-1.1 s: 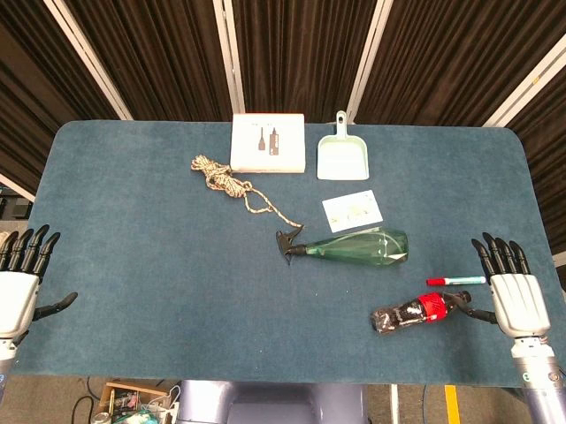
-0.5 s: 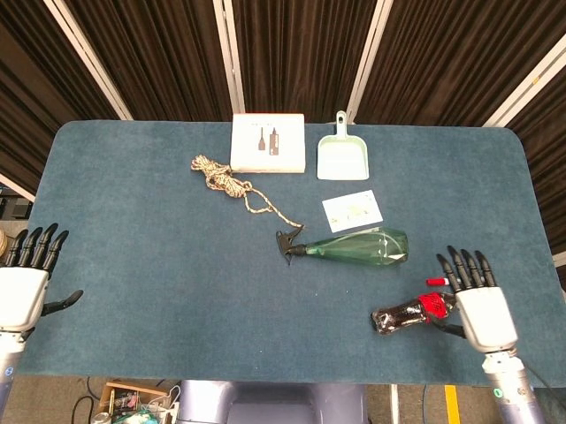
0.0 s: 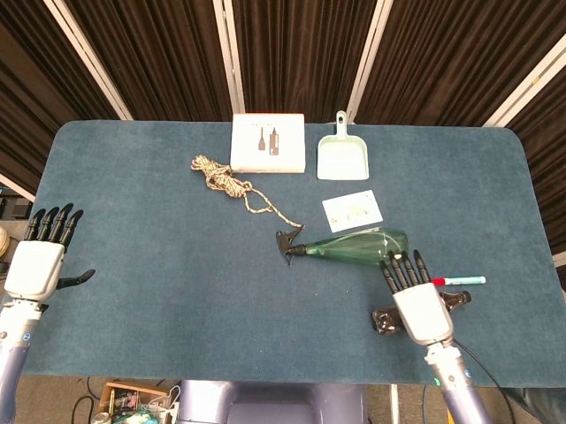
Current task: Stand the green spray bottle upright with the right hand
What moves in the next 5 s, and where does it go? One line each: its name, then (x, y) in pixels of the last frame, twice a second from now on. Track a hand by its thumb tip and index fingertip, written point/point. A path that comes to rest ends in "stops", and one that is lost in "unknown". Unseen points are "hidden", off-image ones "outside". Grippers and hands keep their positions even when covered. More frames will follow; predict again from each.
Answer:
green spray bottle: (354, 246) (354, 246) (354, 246) (355, 246) (350, 243) (336, 233) (340, 217) (360, 210) (361, 228) (359, 236) (358, 239)
left robot hand: (94, 271)/(82, 210) (86, 265)/(71, 205) (84, 263)/(68, 203) (83, 260)/(67, 201) (84, 260)/(67, 201) (86, 262)/(70, 203) (88, 264)/(73, 205) (90, 266)/(75, 206) stops
right robot hand: (384, 308)/(381, 261) (349, 285)/(334, 251) (334, 266)/(317, 235) (333, 258)/(319, 224) (329, 254)/(314, 215) (318, 249)/(312, 207) (327, 233)/(336, 198) (353, 226)/(364, 191) (355, 240)/(365, 209) (353, 249)/(362, 218) (353, 256)/(365, 220)

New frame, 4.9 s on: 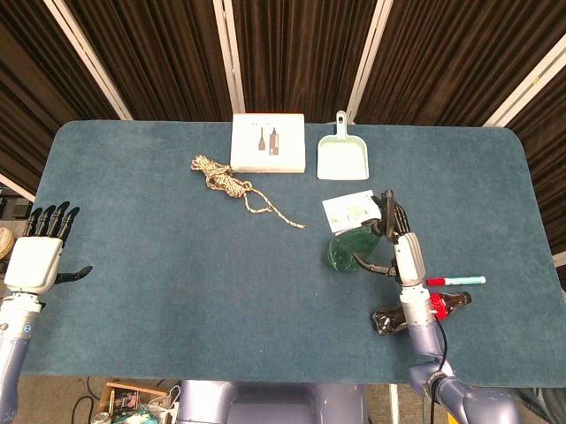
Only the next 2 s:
green spray bottle: (358, 240) (356, 234) (343, 242) (349, 236) (350, 235)
right robot hand: (354, 254)/(362, 223) (350, 265)/(376, 211) (369, 272)/(396, 209) (439, 256)/(465, 197) (473, 263)/(502, 206)

